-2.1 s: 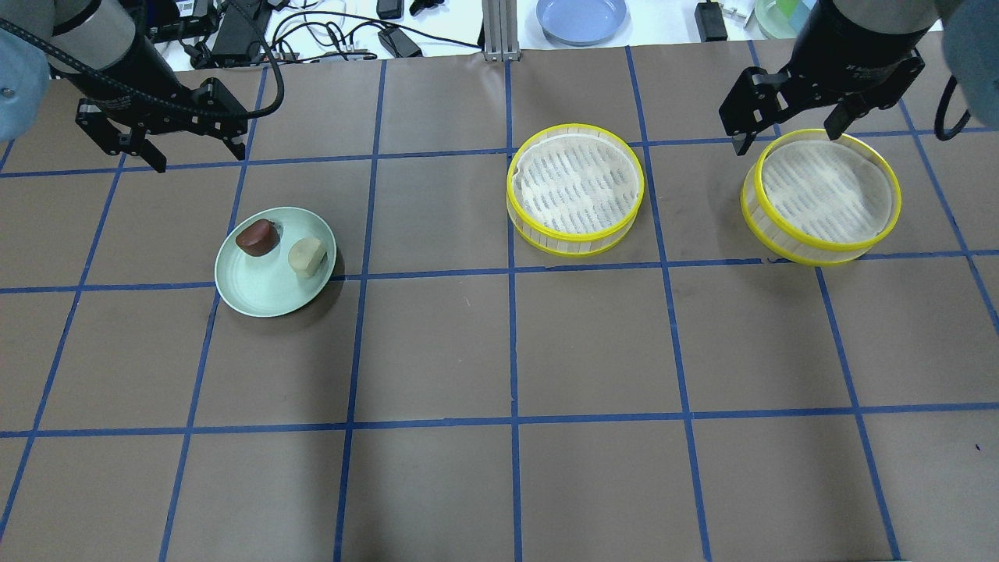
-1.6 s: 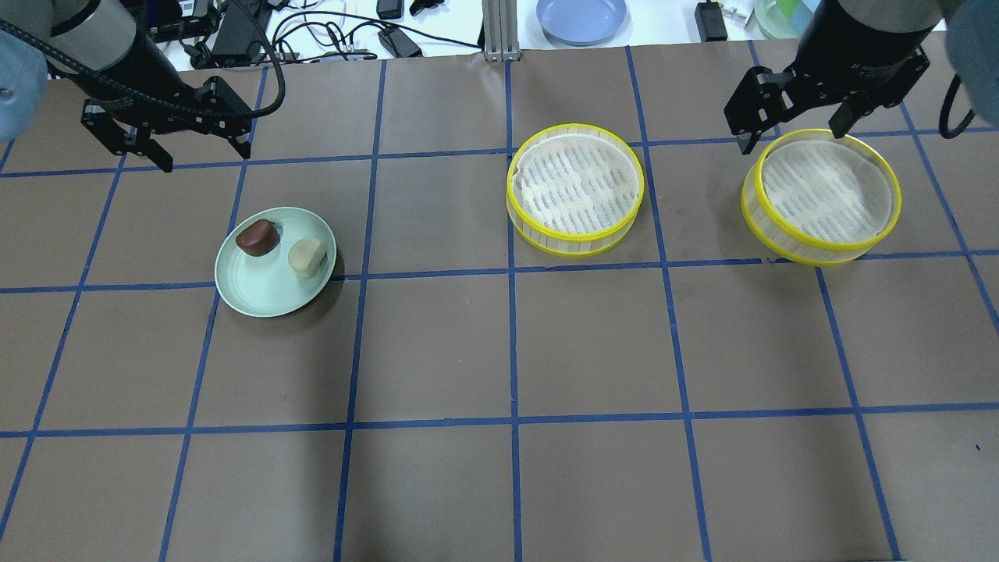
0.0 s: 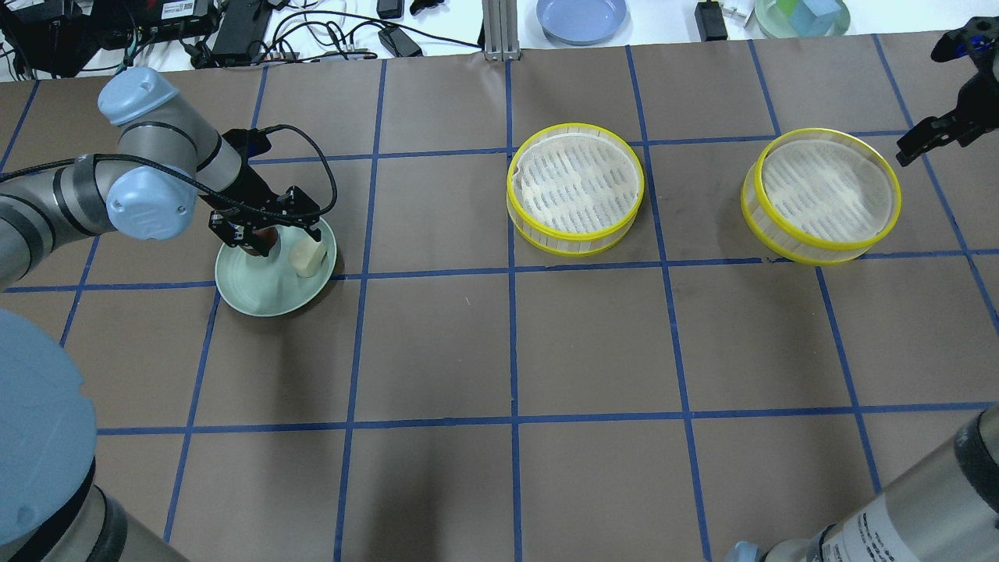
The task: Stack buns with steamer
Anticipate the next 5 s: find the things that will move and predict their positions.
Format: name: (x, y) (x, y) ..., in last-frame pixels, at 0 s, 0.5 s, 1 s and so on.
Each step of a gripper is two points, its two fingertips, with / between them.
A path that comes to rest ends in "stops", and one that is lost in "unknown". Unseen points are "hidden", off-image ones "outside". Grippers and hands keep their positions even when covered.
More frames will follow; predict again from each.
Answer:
white bun: (307, 256) (307, 255) (314, 230) (363, 167) (467, 154) (524, 172) (536, 196) stops
yellow-rimmed steamer basket: (821, 197) (821, 197) (821, 197) (823, 199) (831, 194) (823, 174) (790, 151) (744, 140) (713, 138) (664, 142) (609, 152)
robot's left gripper: (270, 252)/(317, 238) (284, 263)/(323, 251) (293, 233)/(305, 229) (356, 166)/(361, 162) (471, 140)/(475, 137) (530, 177)/(534, 173) (525, 199)/(557, 172) (527, 200)/(567, 161) (527, 183)/(568, 143) (428, 153)/(475, 120) (266, 167)/(323, 161)
robot's right gripper: (905, 159)/(961, 141) (878, 170)/(929, 155) (874, 179)/(906, 170) (880, 182)/(889, 179) (888, 173)/(893, 172) (891, 150)/(895, 149) (858, 128)/(863, 127) (811, 124)/(816, 124) (789, 125)/(794, 124) (741, 128)/(746, 128) (665, 151)/(670, 151)

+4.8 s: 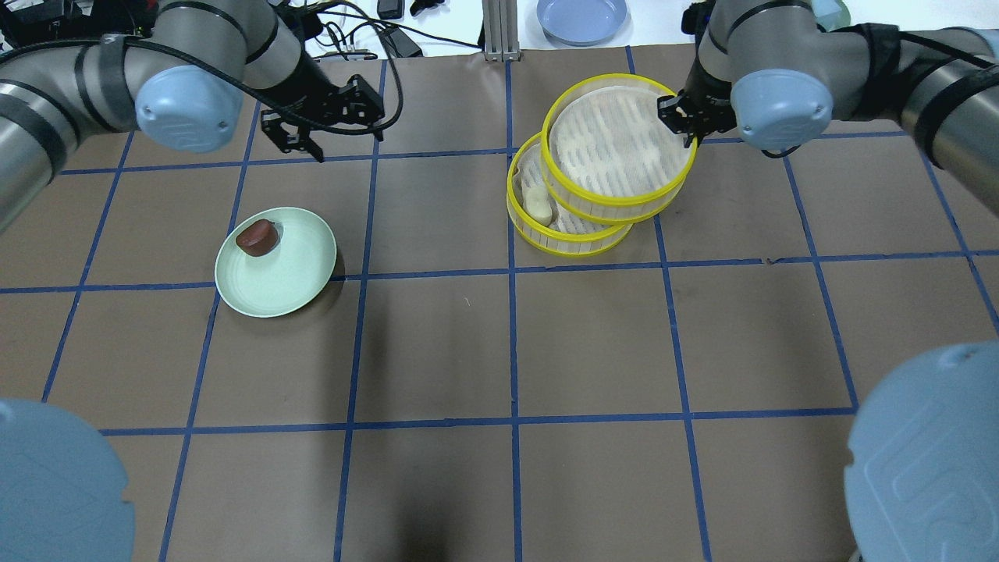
brown bun: (258, 237) (258, 237) (258, 238) (258, 239) (259, 240) (273, 232) (331, 181) (437, 148) (508, 131) (520, 145) (532, 159)
yellow-rimmed steamer basket: (618, 148) (595, 158) (579, 165) stops
robot's left gripper: (325, 158)/(378, 139) (223, 191)/(277, 198) (237, 206)/(281, 223) (252, 222)/(285, 237) (258, 232)/(284, 243) (275, 228)/(279, 229) (332, 167)/(337, 166) (435, 115)/(440, 112) (515, 118)/(518, 114) (526, 148)/(551, 122) (509, 149)/(553, 107)
robot's right gripper: (689, 142)/(694, 142) (652, 156)/(657, 156) (648, 163)/(653, 163) (646, 169)/(652, 170) (637, 138)/(691, 138) (665, 126)/(745, 123) (678, 151)/(763, 143) stops

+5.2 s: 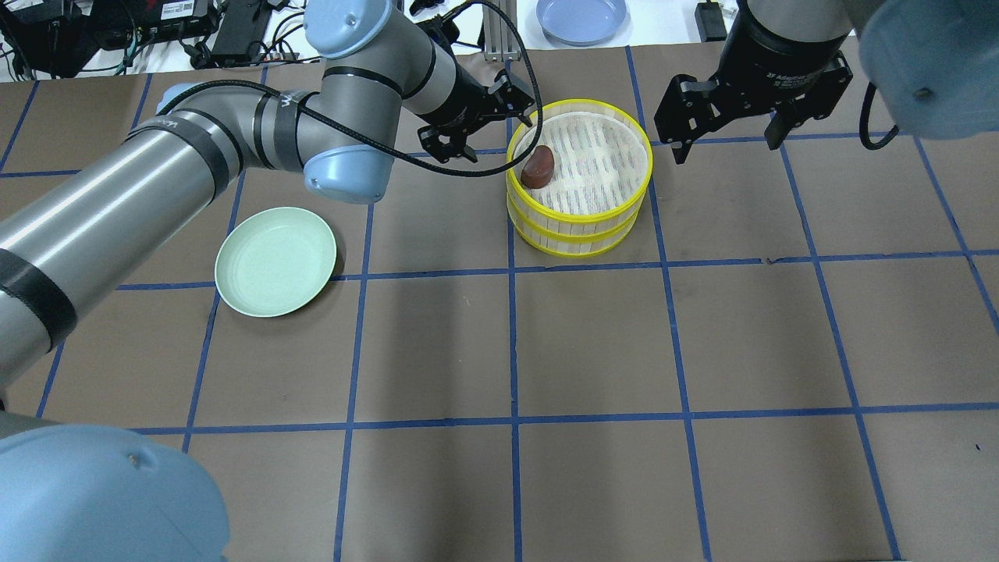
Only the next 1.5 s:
robot's left gripper: (476, 156)/(525, 123) (353, 177)/(406, 151) (249, 183)/(310, 168) (228, 176)/(292, 164)

